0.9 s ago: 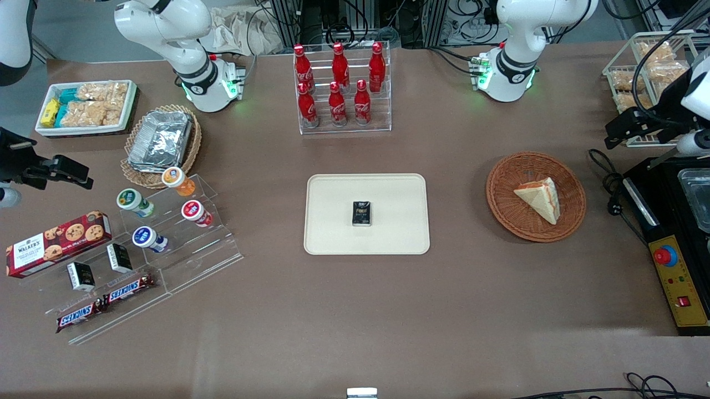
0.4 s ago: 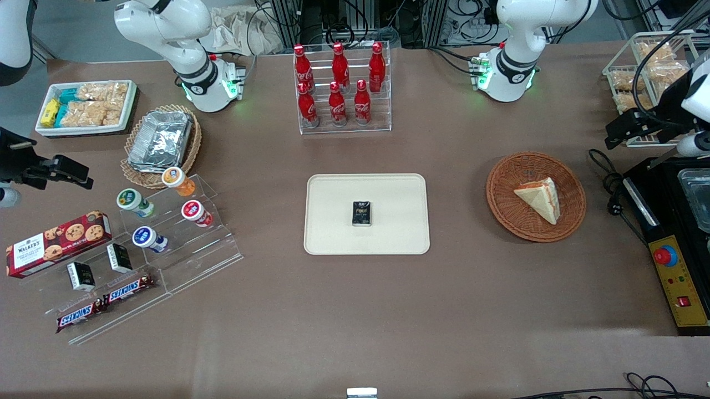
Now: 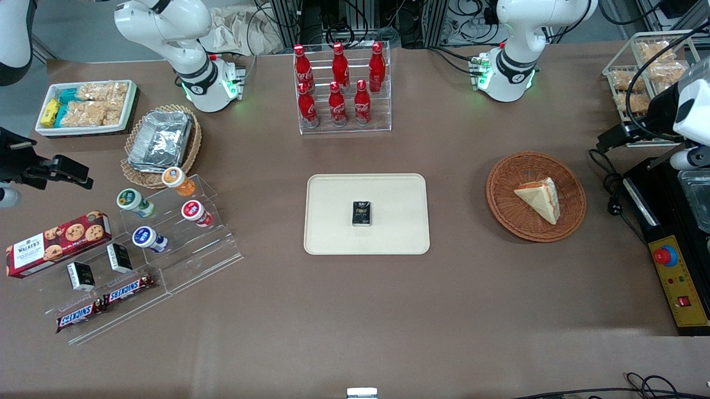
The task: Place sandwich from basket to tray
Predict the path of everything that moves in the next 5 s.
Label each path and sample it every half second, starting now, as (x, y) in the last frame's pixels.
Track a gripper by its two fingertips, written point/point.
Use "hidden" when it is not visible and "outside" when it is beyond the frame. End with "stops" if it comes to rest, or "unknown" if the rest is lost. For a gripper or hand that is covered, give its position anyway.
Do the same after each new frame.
triangular sandwich: (540, 198) (540, 198) (540, 198) (540, 198) (540, 198) (540, 198) (540, 198) (554, 192) (571, 176) (575, 149) (511, 154)
gripper: (600, 150)/(642, 137) (587, 166)/(618, 145) (568, 175)/(591, 153) (559, 191)/(575, 168) (543, 198)/(557, 176) (538, 199)/(552, 178) (540, 195)/(546, 187) (550, 190)/(553, 185) (576, 168)/(582, 163) (576, 135)/(584, 131) (502, 131)/(511, 129)

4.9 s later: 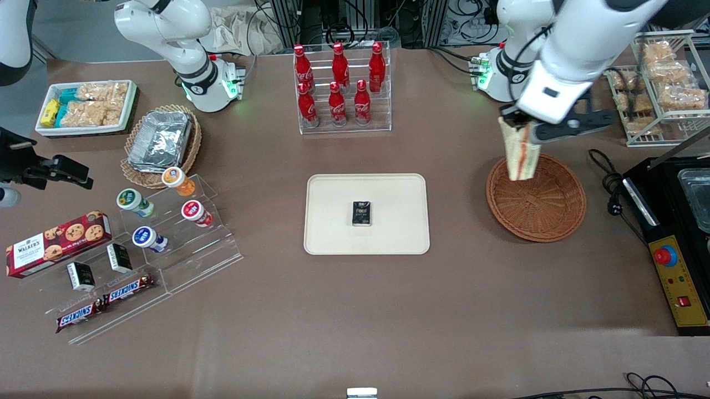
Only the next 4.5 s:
triangular sandwich: (520, 149) (477, 173) (434, 198) (418, 215) (414, 222) stops
gripper: (518, 130)/(527, 127) (458, 154)/(466, 153) (427, 183)/(434, 182) (416, 199)/(423, 199) (411, 210)/(418, 210) (405, 213)/(422, 212) (401, 216)/(432, 211) (429, 210)/(464, 196) (511, 184)/(550, 166) (580, 151)/(626, 144)

